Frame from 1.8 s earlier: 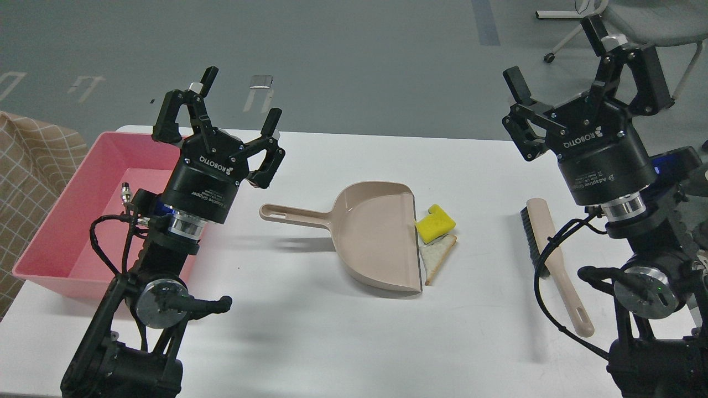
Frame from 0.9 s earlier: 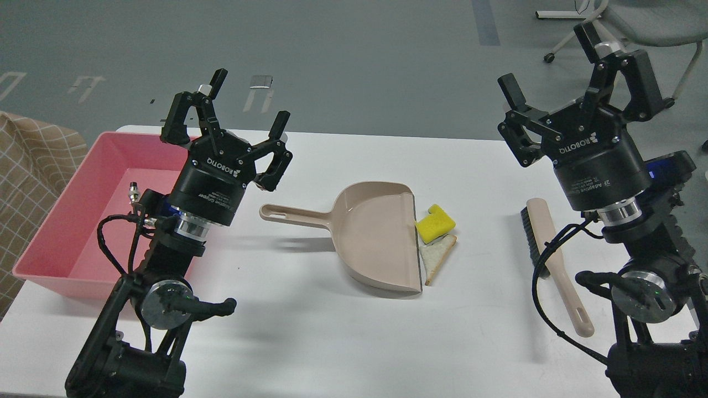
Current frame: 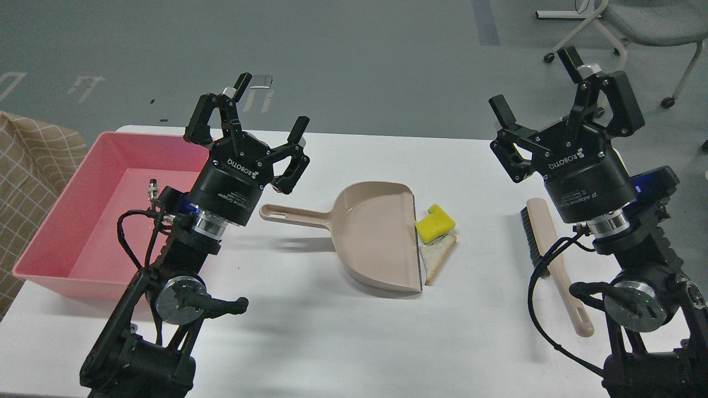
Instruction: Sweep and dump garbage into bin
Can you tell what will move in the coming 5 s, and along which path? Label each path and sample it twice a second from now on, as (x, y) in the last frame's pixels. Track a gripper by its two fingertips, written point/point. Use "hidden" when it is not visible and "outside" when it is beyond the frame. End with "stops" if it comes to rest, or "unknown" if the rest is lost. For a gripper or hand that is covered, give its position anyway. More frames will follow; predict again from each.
robot's left gripper: (250, 75)/(304, 114) (257, 77)/(309, 117) (279, 108)/(305, 149) (257, 165)/(276, 199) (269, 209)/(280, 241) (259, 212)/(267, 243) (274, 214)/(282, 245) (285, 213)/(282, 241) (284, 208)/(277, 236) (289, 203)/(282, 230) (291, 192)/(283, 219)
robot's right gripper: (566, 50)/(499, 95) (566, 56)/(499, 100) (571, 62)/(506, 105) (580, 56)/(512, 99) (584, 53)/(515, 97) (618, 52)/(546, 93) (638, 51)/(563, 91) (662, 49)/(583, 88) (671, 48)/(590, 87) (674, 49)/(594, 88) (685, 48)/(603, 86)

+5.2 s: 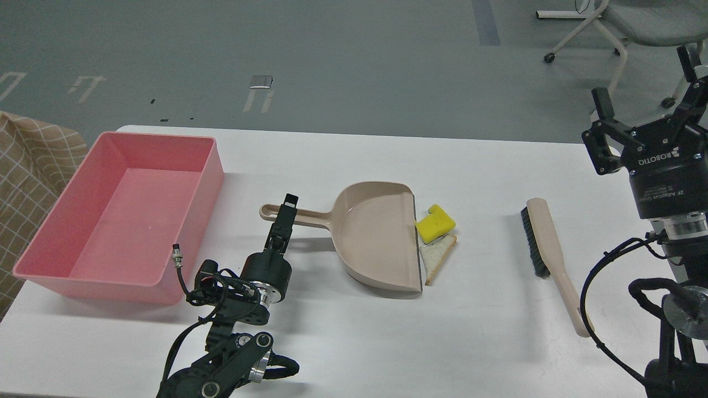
robot's left gripper: (294, 195)/(285, 221) (303, 195)/(293, 221) (306, 194)/(295, 219) (301, 192)/(294, 210) (303, 202)/(298, 214) (305, 200)/(300, 210) (315, 194)/(312, 200) stops
robot's right gripper: (688, 48)/(605, 86) (690, 47)/(607, 85) (692, 50)/(609, 87) (690, 53)/(608, 90) (694, 52)/(611, 89) (694, 52)/(611, 89) (696, 52)/(614, 89) (685, 59)/(608, 97) outside/(682, 102) outside (631, 191)/(667, 203)

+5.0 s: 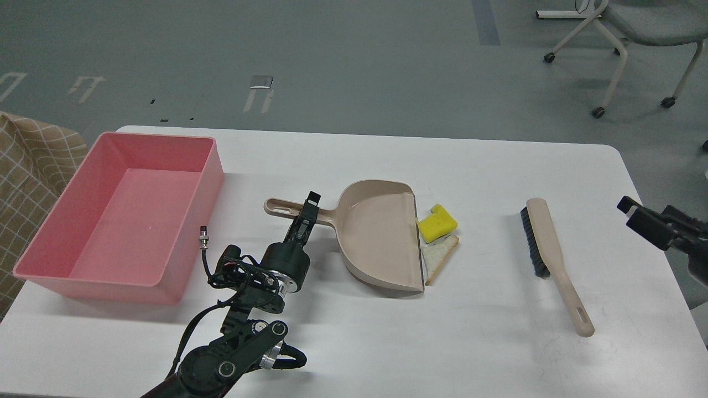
beige hand brush: (551, 256) (551, 256) (551, 256) (551, 256) (551, 256) (551, 256) (551, 256) (551, 256) (551, 258) (542, 259) (532, 261)
robot's right gripper: (629, 193)/(666, 204) (583, 231)/(627, 231) (560, 261)/(599, 267) (555, 255)/(595, 258) (532, 265)/(572, 265) (531, 271)/(570, 271) (533, 283)/(569, 283) (534, 282)/(565, 282) (533, 285)/(555, 285) (536, 282)/(549, 282) (542, 283)/(542, 283)

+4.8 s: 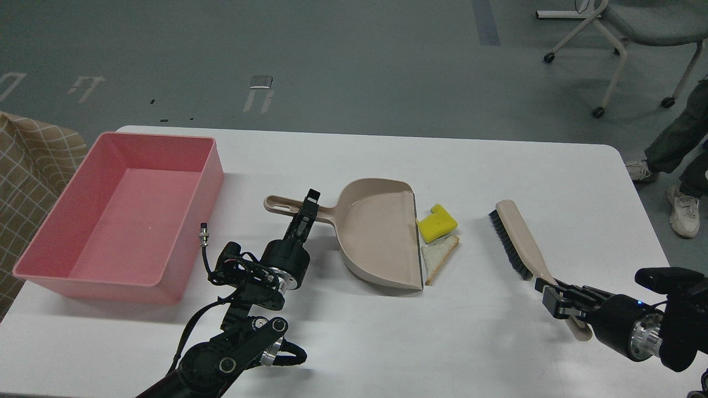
beige hand brush: (532, 262) (532, 260) (517, 251) (500, 252) (476, 247) (426, 218) (429, 172) (448, 136) (462, 151) (471, 158) (476, 157)
yellow sponge piece: (438, 223) (438, 223) (438, 223) (438, 223) (429, 222) (369, 245) (365, 248) (365, 248) (364, 248) (363, 250) (361, 253)
triangular bread slice: (439, 256) (439, 256) (439, 256) (439, 256) (436, 255) (413, 238) stops
robot's left gripper: (317, 191)/(315, 196) (317, 191)/(314, 196) (317, 189)/(315, 194) (318, 188)/(315, 193) (318, 188)/(315, 193) (318, 188)/(315, 193) (318, 186)/(316, 191) (318, 186)/(316, 191) (318, 188)/(315, 192) (313, 193)/(311, 198) (308, 202)/(306, 206)
robot's right gripper: (540, 283)/(541, 283) (540, 282)/(540, 282) (526, 274)/(526, 274) (508, 274)/(508, 274) (484, 272)/(484, 272) (435, 244)/(435, 244) (431, 203)/(431, 203) (453, 169)/(453, 169) (472, 185)/(472, 185) (475, 186)/(476, 186) (481, 185)/(482, 186)

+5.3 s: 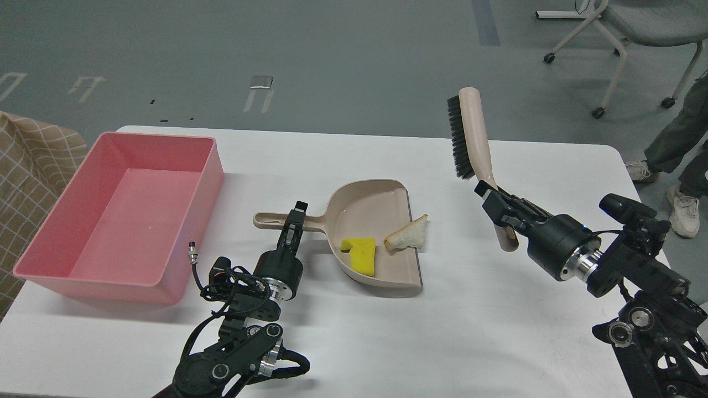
beige dustpan: (360, 232) (364, 228) (369, 218) (371, 213) (372, 199) (370, 160) (361, 140) (351, 121) (340, 103) (330, 91) (309, 80)
beige hand brush: (478, 158) (480, 158) (501, 153) (539, 153) (558, 174) (562, 179) stops
yellow sponge piece: (360, 254) (365, 251) (370, 241) (371, 234) (372, 220) (367, 180) (357, 161) (347, 142) (337, 124) (327, 112) (307, 102)
triangular bread slice: (408, 234) (411, 232) (417, 220) (419, 211) (422, 196) (419, 152) (411, 128) (399, 104) (387, 81) (377, 67) (351, 58)
robot's left gripper: (306, 206)/(305, 210) (309, 203)/(308, 207) (309, 198)/(309, 202) (308, 193)/(308, 197) (308, 181)/(309, 186) (303, 148)/(304, 153) (292, 132)/(294, 137) (282, 121)/(285, 126) (267, 105)/(271, 111) (257, 101)/(261, 106) (239, 91)/(244, 97)
robot's right gripper: (482, 186)/(483, 186) (482, 185)/(483, 185) (502, 181)/(502, 181) (548, 180)/(548, 180) (565, 204)/(565, 204) stops

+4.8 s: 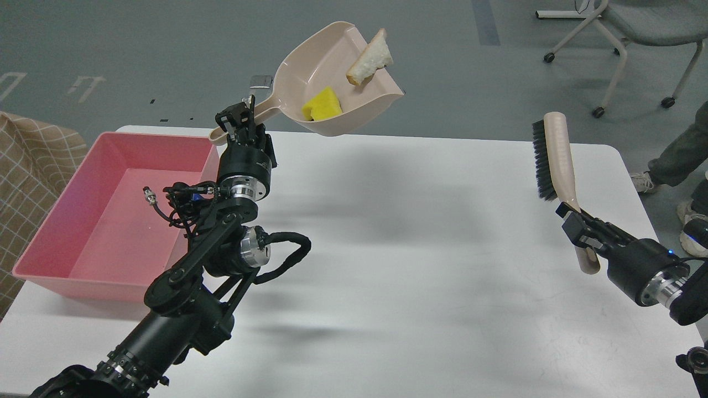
beige dustpan: (324, 84) (285, 72) (238, 72) (198, 80) (160, 82) (106, 106) (85, 135) (66, 149) (54, 157) (41, 144) (25, 133)
beige hand brush: (561, 181) (561, 180) (559, 179) (556, 173) (551, 170) stops
yellow sponge piece: (322, 106) (283, 94) (237, 96) (196, 107) (156, 112) (101, 136) (77, 163) (56, 174) (42, 178) (107, 191) (175, 207)
triangular bread slice: (371, 59) (319, 56) (269, 60) (229, 72) (192, 77) (138, 103) (118, 133) (99, 149) (87, 158) (125, 174) (165, 193)
robot's left gripper: (252, 95)/(256, 101) (211, 81)/(216, 87) (174, 89)/(180, 94) (116, 75)/(123, 81) (75, 70)/(82, 77) (20, 97)/(28, 104) outside/(2, 121) outside outside outside outside
robot's right gripper: (564, 208)/(564, 208) (564, 206)/(564, 206) (562, 205)/(563, 205) (559, 196)/(559, 196) (554, 197)/(554, 197) stops

